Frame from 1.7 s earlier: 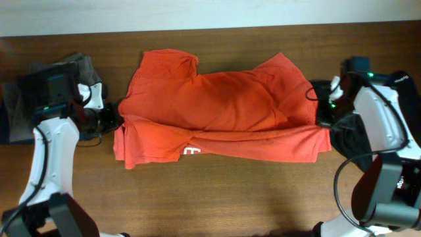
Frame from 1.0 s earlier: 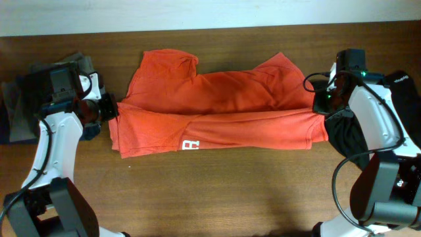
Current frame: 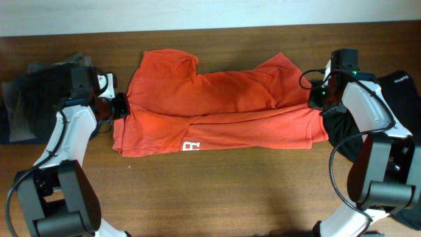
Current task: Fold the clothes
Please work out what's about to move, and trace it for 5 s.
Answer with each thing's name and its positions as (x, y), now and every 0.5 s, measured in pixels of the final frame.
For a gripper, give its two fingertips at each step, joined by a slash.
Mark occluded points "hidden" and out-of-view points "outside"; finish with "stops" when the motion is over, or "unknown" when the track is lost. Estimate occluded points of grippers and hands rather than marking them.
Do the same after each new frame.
robot's left gripper: (124, 108)/(124, 108) (123, 109)/(124, 109) (118, 117)/(131, 112) (113, 105)/(129, 100) (159, 114)/(174, 114) (180, 128)/(192, 131) (181, 127)/(182, 127) (183, 112)/(183, 112) (179, 105)/(190, 108) (160, 70)/(179, 72) (125, 61)/(142, 58)
robot's right gripper: (318, 104)/(318, 104) (316, 103)/(317, 103) (309, 102)/(324, 105) (314, 106)/(331, 109) (313, 110)/(330, 114) (312, 110)/(329, 114) (311, 110)/(328, 114) (311, 110)/(328, 114) (311, 110)/(328, 114) (311, 110)/(328, 114) (306, 110)/(323, 113)

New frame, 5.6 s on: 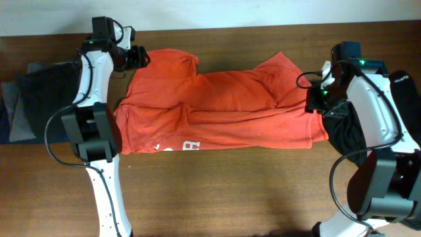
red T-shirt with white lettering: (217, 110) (217, 110) (216, 110) (216, 110) (216, 111) (216, 111) (216, 111) (217, 113) (220, 115) (221, 117) (221, 120)
robot's left gripper: (135, 63)/(150, 60) (146, 68)/(147, 68) (138, 71)/(138, 71) (140, 65)/(140, 65) (142, 67)/(142, 67) (142, 67)/(142, 67) (141, 67)/(141, 67) (126, 68)/(126, 68) (125, 80)/(125, 80) (122, 96)/(122, 96) (123, 110)/(123, 110)
robot's right gripper: (306, 110)/(323, 113) (306, 109)/(323, 112) (307, 75)/(326, 77) (284, 45)/(305, 46) (269, 52)/(289, 53) (270, 55)/(280, 55) (276, 59)/(276, 59) (315, 55)/(316, 56) (323, 81)/(323, 81) (323, 95)/(324, 95) (320, 117)/(320, 117)

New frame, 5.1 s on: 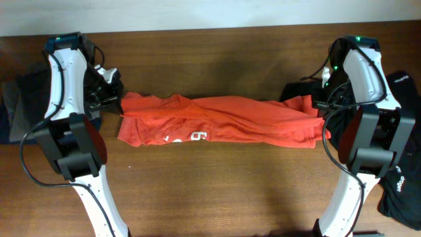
robot's left gripper: (123, 114)/(123, 114) (121, 118)/(121, 118) (121, 121)/(121, 121) (119, 123)/(124, 122) (152, 89)/(162, 88) (180, 97)/(189, 97) (178, 104)/(187, 103) (182, 102)/(193, 102) (187, 108)/(188, 107) (186, 101)/(186, 101) (193, 120)/(193, 120)
robot's right gripper: (319, 119)/(319, 119) (316, 125)/(317, 125) (315, 127)/(315, 127) stops

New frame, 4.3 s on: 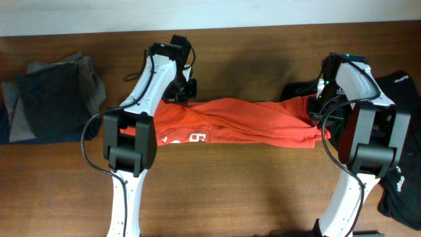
red T-shirt with white lettering: (221, 122) (221, 122) (221, 122) (221, 122) (221, 122) (221, 122) (220, 122) (221, 123) (234, 125) (219, 125) (205, 125)
robot's left gripper: (187, 104)/(187, 104) (191, 111)/(191, 111) (198, 125)/(198, 125) (194, 124)/(204, 127) (169, 117)/(180, 118) (170, 117)/(181, 118) (170, 117)/(181, 119) (170, 117)/(181, 119) (153, 114)/(164, 115) (149, 114)/(159, 114) (149, 114)/(160, 114)
robot's right gripper: (313, 127)/(318, 128) (313, 127)/(318, 128) (313, 127)/(318, 128) (313, 127)/(318, 128) (331, 116)/(340, 118) (307, 129)/(322, 132) (295, 123)/(306, 124) (302, 125)/(302, 125) (326, 115)/(326, 115) (256, 108)/(256, 108) (214, 118)/(217, 117)

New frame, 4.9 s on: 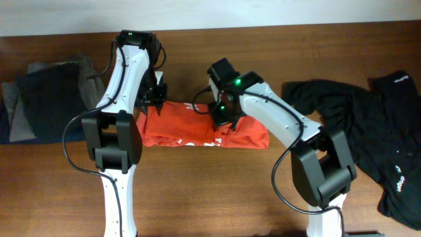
robot's left gripper: (149, 114)/(160, 114) (150, 114)/(161, 114) (150, 114)/(161, 114) (150, 114)/(161, 114) (150, 114)/(161, 114) (150, 114)/(161, 114) (150, 114)/(161, 114) (159, 98)/(170, 97) (222, 105)/(231, 108) (209, 132)/(218, 132) (209, 132)/(218, 132)
robot's right gripper: (219, 119)/(219, 118) (205, 113)/(211, 111) (229, 111)/(239, 108) (246, 106)/(254, 104) (242, 108)/(250, 107) (231, 111)/(231, 111) (206, 127)/(209, 125) (237, 98)/(243, 97) (324, 99)/(330, 100) (321, 101)/(327, 101) (263, 99)/(266, 99)

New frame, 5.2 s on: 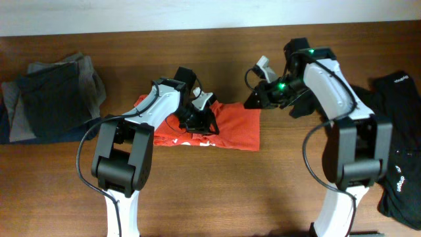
red T-shirt with white lettering: (199, 124) (199, 124) (200, 124) (201, 124) (201, 124) (198, 123) (175, 118) (156, 113) (164, 116) stops
robot's left gripper: (209, 132)/(218, 132) (208, 133)/(217, 133) (203, 135)/(211, 135) (143, 103)/(163, 101) (132, 113)/(151, 110) (156, 120)/(159, 120) (119, 96)/(120, 96) (158, 95)/(160, 95) (162, 108)/(163, 108) (168, 107)/(183, 111) (148, 101)/(155, 101)
robot's right gripper: (245, 106)/(246, 106) (238, 114)/(240, 114) (244, 113)/(247, 114) (264, 80)/(269, 80) (277, 90)/(284, 89) stops

